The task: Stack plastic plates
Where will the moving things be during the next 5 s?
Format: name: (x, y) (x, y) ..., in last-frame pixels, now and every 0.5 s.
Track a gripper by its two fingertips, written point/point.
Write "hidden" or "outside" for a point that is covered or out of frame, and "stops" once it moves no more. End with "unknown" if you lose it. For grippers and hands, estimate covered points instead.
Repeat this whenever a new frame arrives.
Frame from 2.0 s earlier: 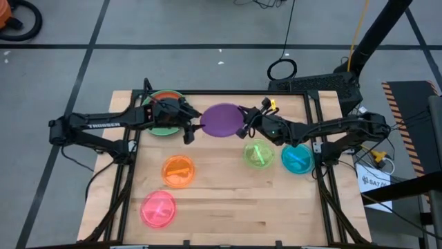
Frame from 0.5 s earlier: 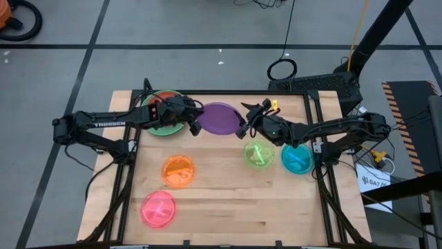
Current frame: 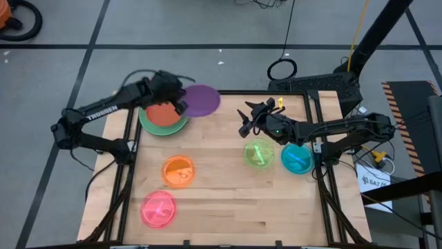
purple plastic plate: (200, 101) (186, 104) (173, 106) (164, 108) (164, 107) (166, 107) (167, 109) stops
robot's left gripper: (181, 91)/(181, 92) (148, 79)/(149, 80) (150, 94)/(151, 94) (151, 96)/(152, 97) (151, 95)/(153, 97) (154, 96)/(155, 98) (153, 97)/(155, 98) (151, 94)/(152, 95) (157, 93)/(159, 94) (186, 99)/(187, 100) (197, 123)/(197, 125)
robot's right gripper: (238, 109)/(245, 102) (239, 107)/(246, 101) (239, 107)/(247, 100) (241, 106)/(248, 100) (241, 106)/(248, 100) (241, 106)/(249, 99) (242, 105)/(250, 99) (242, 105)/(250, 99) (242, 106)/(250, 99) (236, 116)/(242, 109) (250, 136)/(256, 132)

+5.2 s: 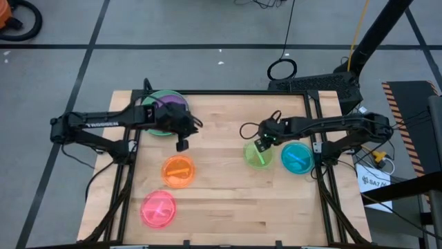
translucent green plate: (259, 154) (259, 154) (259, 154) (259, 154) (258, 154) (257, 155) (255, 154) (242, 143) (230, 124) (228, 119) (228, 117)
robot's left gripper: (198, 130)/(198, 132) (198, 133)/(198, 135) (198, 133)/(198, 135) (198, 133)/(198, 135) (198, 133)/(198, 135) (198, 133)/(198, 135) (198, 133)/(198, 135) (200, 129)/(200, 132) (202, 126)/(203, 129) (205, 124)/(205, 127) (207, 115)/(209, 123)
robot's right gripper: (262, 143)/(269, 139) (270, 147)/(275, 141) (268, 145)/(272, 141) (266, 147)/(269, 143) (264, 145)/(266, 143) (264, 144)/(265, 144) (263, 143)/(263, 143) (250, 129)/(250, 129) (242, 113)/(242, 113) stops

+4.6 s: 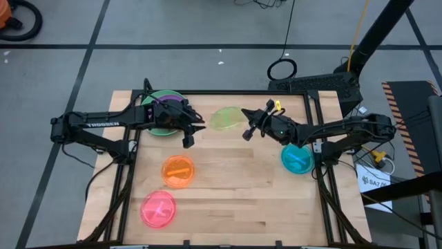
translucent green plate: (227, 118) (229, 117) (233, 111) (233, 111) (233, 111) (233, 111) (241, 127) stops
robot's left gripper: (205, 122)/(206, 128) (208, 115)/(211, 123) (213, 108)/(217, 116) (215, 106)/(219, 114) (216, 107)/(219, 111) (217, 108)/(219, 110) (217, 110)/(219, 113) (221, 134)/(221, 137) (224, 125)/(225, 127) (222, 121)/(224, 122) (227, 125)/(227, 125)
robot's right gripper: (241, 110)/(242, 110) (243, 109)/(243, 109) (249, 105)/(249, 105) (249, 105)/(249, 105) (249, 106)/(249, 106) (248, 106)/(249, 105) (249, 107)/(249, 107) (251, 113)/(251, 112) (263, 121)/(266, 119) stops

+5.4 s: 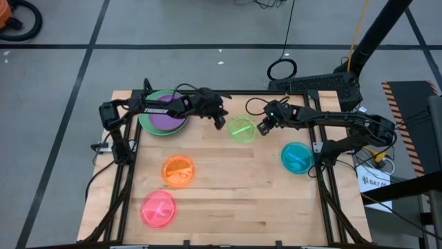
translucent green plate: (242, 129) (242, 129) (242, 129) (242, 129) (242, 129) (242, 130) (242, 131) (242, 131) (242, 135) (232, 137) (231, 135)
robot's left gripper: (229, 114)/(229, 114) (231, 117)/(232, 118) (229, 115)/(232, 119) (230, 116)/(233, 120) (226, 121)/(230, 125) (226, 123)/(230, 127) (226, 123)/(230, 127) (227, 125)/(231, 129) (228, 126)/(229, 127) (223, 124)/(223, 125) (224, 121)/(224, 121)
robot's right gripper: (263, 120)/(267, 117) (266, 120)/(270, 117) (266, 120)/(271, 117) (267, 120)/(271, 118) (267, 120)/(271, 117) (268, 123)/(272, 120) (264, 125)/(267, 123) (262, 129)/(263, 128) stops

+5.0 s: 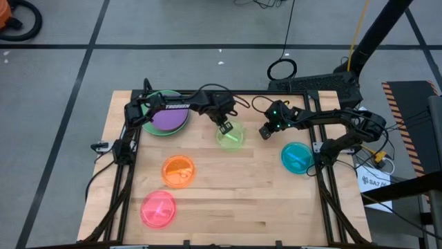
translucent green plate: (231, 135) (210, 125) (189, 116) (168, 106) (168, 111) stops
robot's left gripper: (224, 121)/(224, 121) (213, 114)/(213, 114) (179, 91)/(179, 91) (162, 88)/(162, 88) (161, 97)/(162, 98) (169, 93)/(172, 96) (185, 116)/(187, 119) (191, 133)/(192, 137) (191, 145)/(191, 149) (191, 142)/(191, 146) (191, 141)/(191, 145)
robot's right gripper: (261, 128)/(262, 127) (261, 128)/(262, 127) (261, 129)/(263, 128) (262, 130)/(264, 129) (263, 130)/(264, 129) (263, 130)/(264, 129) (254, 132)/(255, 132) (250, 150)/(251, 150) (284, 163)/(286, 162) (280, 164)/(285, 161) (281, 163)/(284, 161)

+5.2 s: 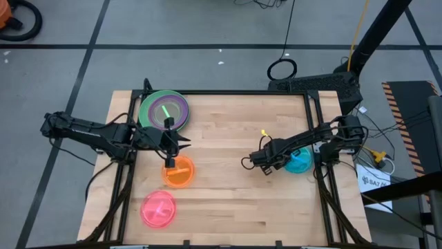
translucent blue plate: (297, 158) (282, 149) (267, 140) (238, 124) (213, 112) (191, 103) (181, 104) (177, 111) (174, 116) stops
robot's left gripper: (191, 141)/(191, 145) (193, 138)/(193, 142) (186, 125)/(187, 129) (174, 120)/(175, 124) (168, 118)/(169, 122) (159, 117)/(160, 121) stops
robot's right gripper: (281, 162)/(283, 161) (283, 162)/(283, 162) (263, 150)/(263, 150) (235, 138)/(235, 138) (215, 126)/(215, 126) (195, 118)/(195, 118) (188, 124)/(188, 124) (188, 126)/(188, 126) (189, 123)/(189, 123) (187, 122)/(186, 121) (184, 120)/(182, 117)

